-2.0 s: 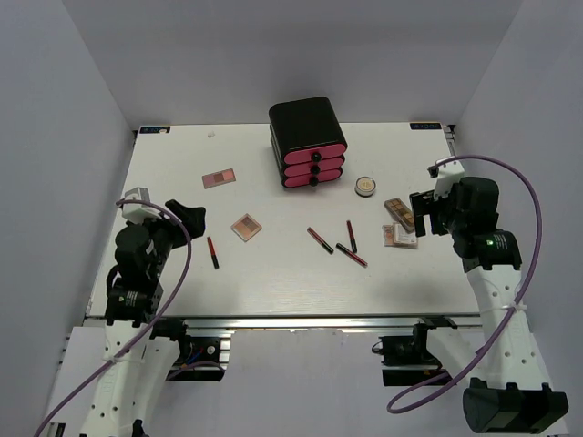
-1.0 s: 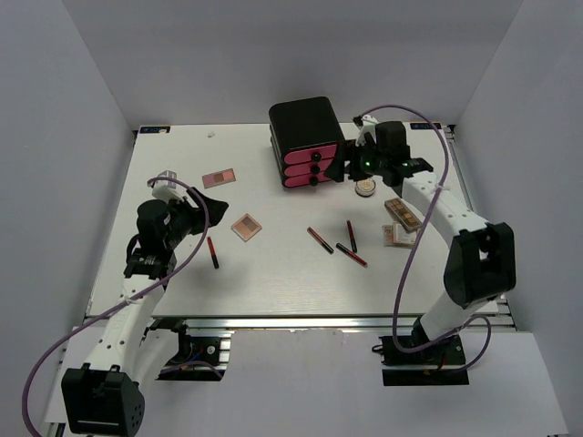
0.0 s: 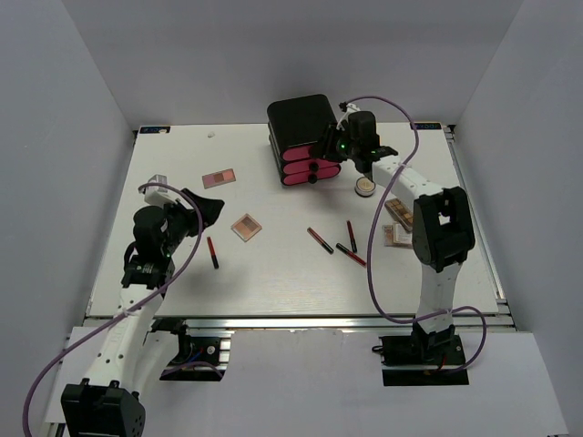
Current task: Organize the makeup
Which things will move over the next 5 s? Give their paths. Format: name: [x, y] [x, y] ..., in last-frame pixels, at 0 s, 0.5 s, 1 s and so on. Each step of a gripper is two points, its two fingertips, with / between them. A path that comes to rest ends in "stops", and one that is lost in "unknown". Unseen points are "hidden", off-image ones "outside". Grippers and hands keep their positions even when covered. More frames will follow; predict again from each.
pink drawer with black knob: [308, 132] [313, 156] [315, 165] stops
orange-red lip gloss tube: [213, 252] [213, 252] [213, 252] [213, 251] [219, 246] [271, 193] [308, 159] [311, 156] [318, 185] stops
robot's left gripper: [207, 209]/[222, 201] [204, 235]/[221, 224] [201, 254]/[213, 248] [207, 250]/[216, 246] [216, 245]/[219, 244] [274, 164]/[277, 164] [310, 154]/[313, 155] [309, 151]/[312, 152] [303, 150]/[319, 158] [261, 159]/[288, 163] [238, 200]/[262, 194]
robot's right gripper: [311, 151]/[318, 152] [321, 175]/[329, 176] [320, 181]/[337, 182] [326, 186]/[344, 183] [339, 202]/[357, 190] [355, 221]/[357, 220] [355, 223]/[357, 220] [359, 225]/[366, 220] [357, 236]/[367, 230] [349, 235]/[360, 230] [353, 236]/[359, 233]

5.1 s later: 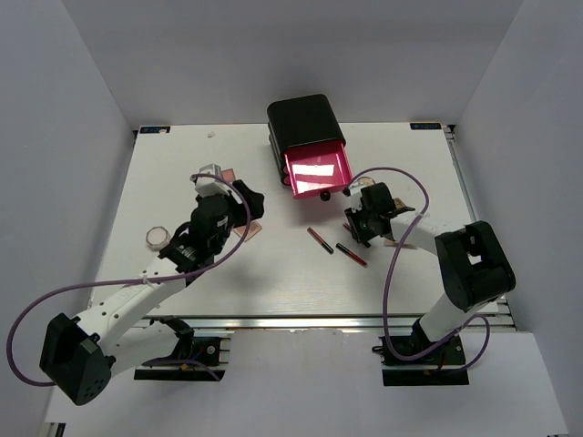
dark red lip gloss tube: [356, 235] [353, 227] [329, 161] [320, 185] stops
red lip gloss tube: [352, 255] [352, 255] [352, 255] [352, 255] [352, 255] [352, 255] [351, 253] [349, 242] [337, 200] [321, 169] [317, 181]
robot's left gripper: [238, 202]/[262, 195] [252, 222]/[269, 207] [282, 233]/[296, 216] [285, 237]/[299, 219] [283, 236]/[297, 219] [274, 226]/[291, 215] [268, 225]/[286, 216] [280, 234]/[301, 234] [284, 238]/[305, 243] [287, 239]/[309, 238] [294, 241]/[313, 229]
robot's right gripper: [354, 236]/[359, 233] [352, 230]/[354, 228] [331, 166]/[332, 162] [320, 172]/[325, 158] [342, 217]/[349, 202] [352, 265]/[364, 248] [352, 256]/[356, 250] [357, 255]/[358, 252] [338, 203]/[339, 199] [319, 172]/[320, 169] [320, 170]/[328, 152]

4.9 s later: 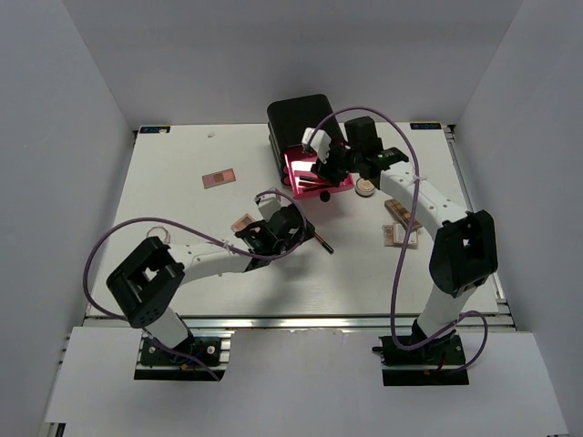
pink drawer with black knob: [317, 168] [317, 168] [319, 168] [320, 170] [320, 170] [320, 170] [320, 170] [320, 170] [320, 170] [317, 165] [310, 148]
orange-red lip gloss tube: [318, 188] [318, 188] [321, 188] [322, 190] [322, 190] [322, 190] [322, 190] [322, 190] [322, 190] [319, 183] [315, 171]
dark red lip gloss tube: [320, 186] [320, 186] [322, 186] [322, 187] [322, 188] [322, 188] [322, 188] [322, 188] [322, 188] [319, 180] [314, 170]
brownish-red lip gloss tube: [321, 240] [321, 240] [321, 240] [300, 255] hidden [317, 160] [320, 168] [323, 179] [323, 179] [320, 173] [316, 164]
robot's left gripper: [293, 237]/[313, 227] [312, 238]/[329, 223] [312, 251]/[325, 240] [302, 261]/[304, 259] [304, 239]/[307, 237] [310, 170]/[313, 168] [318, 164]/[321, 159] [323, 157]/[324, 155] [241, 159]/[244, 156] [225, 193]/[231, 188] [225, 202]/[231, 196]
robot's right gripper: [319, 176]/[324, 160] [351, 158]/[365, 142] [371, 179]/[386, 167] [369, 180]/[384, 168] [370, 189]/[384, 177] [379, 192]/[379, 192] [375, 198]/[382, 193] [365, 213]/[366, 209] [339, 219]/[339, 219] [334, 197]/[334, 190] [324, 166]/[325, 158]

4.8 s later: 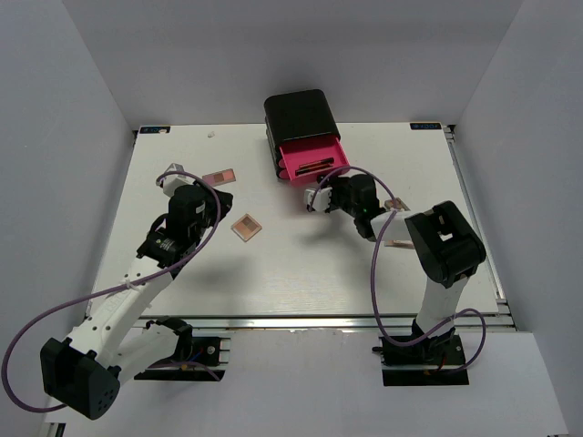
pink drawer with black knob: [312, 156] [307, 139] [303, 125] stops
pink drawer with black knob: [303, 140] [303, 139] [302, 138] [302, 138] [302, 138] [302, 138] [303, 142] [308, 155] [312, 169] stops
robot's left gripper: [225, 199]/[230, 194] [228, 203]/[234, 197] [245, 207]/[249, 203] [287, 185]/[292, 178] [251, 184]/[266, 175] [219, 215]/[235, 204] [212, 225]/[228, 213] [220, 238]/[241, 231] [233, 219]/[257, 225] [238, 222]/[257, 235] [244, 218]/[261, 229]
robot's right gripper: [329, 184]/[330, 175] [316, 153]/[318, 144] [316, 164]/[318, 158] [330, 166]/[344, 155] [302, 181]/[318, 181] [299, 156]/[315, 157] [304, 157]/[311, 158] [314, 184]/[322, 184] [310, 191]/[331, 188] [324, 198]/[343, 189] [326, 200]/[343, 189]

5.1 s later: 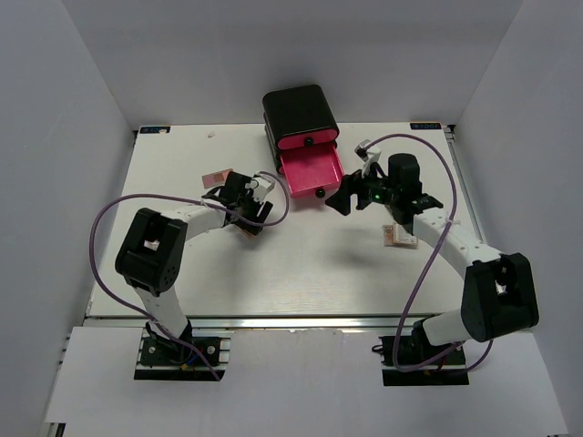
square peach eyeshadow palette: [249, 225] [258, 207] [287, 173] [307, 173] [321, 175] stops
long brown eyeshadow palette: [404, 215] [404, 215] [404, 215] [404, 215] [404, 215] [404, 215] [404, 215] [408, 213] [348, 179] [308, 160] [302, 165]
robot's left gripper: [244, 217]/[261, 228] [245, 215]/[263, 222] [275, 171]/[295, 171] [307, 166]/[327, 159] [309, 171]/[333, 160] [311, 165]/[336, 156] [237, 148]/[264, 139] [204, 189]/[231, 177] [193, 192]/[216, 175] [195, 194]/[217, 176] [195, 196]/[217, 178]
robot's right gripper: [326, 200]/[343, 188] [332, 197]/[350, 184] [345, 190]/[365, 178] [359, 185]/[382, 175] [366, 186]/[391, 176] [383, 195]/[406, 185] [389, 207]/[410, 197] [397, 217]/[411, 210] [357, 176]/[371, 171] [298, 156]/[314, 154] [288, 165]/[304, 162]

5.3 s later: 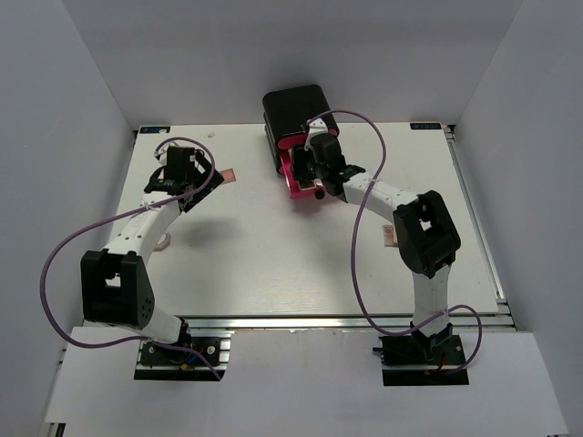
robot's left gripper: [197, 199]/[219, 180] [198, 199]/[220, 181] [198, 198]/[220, 181] [199, 201]/[221, 183] [199, 202]/[220, 185] [201, 200]/[222, 182] [201, 198]/[223, 180] [212, 188]/[225, 167] [218, 193]/[219, 171] [218, 191]/[216, 170] [218, 191]/[218, 178]
robot's right gripper: [291, 168]/[307, 164] [290, 167]/[306, 162] [304, 181]/[304, 181] [305, 210]/[305, 210] [301, 196]/[301, 196] [304, 193]/[304, 193] [304, 195]/[304, 195] [308, 181]/[324, 157] [328, 180]/[349, 162] [335, 182]/[356, 165] [345, 176]/[368, 160]

